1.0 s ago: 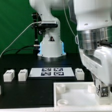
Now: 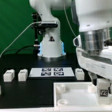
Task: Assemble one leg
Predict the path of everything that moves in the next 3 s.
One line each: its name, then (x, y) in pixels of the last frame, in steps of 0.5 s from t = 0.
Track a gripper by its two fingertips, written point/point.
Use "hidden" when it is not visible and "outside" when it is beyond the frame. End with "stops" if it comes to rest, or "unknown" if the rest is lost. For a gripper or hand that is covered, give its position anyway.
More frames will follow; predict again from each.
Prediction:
gripper: (97, 86)/(111, 92) (92, 88)/outside (94, 90)/outside (98, 89)/(108, 90) (102, 88)/(106, 92) (105, 88)/(105, 93) (106, 86)/(106, 94)

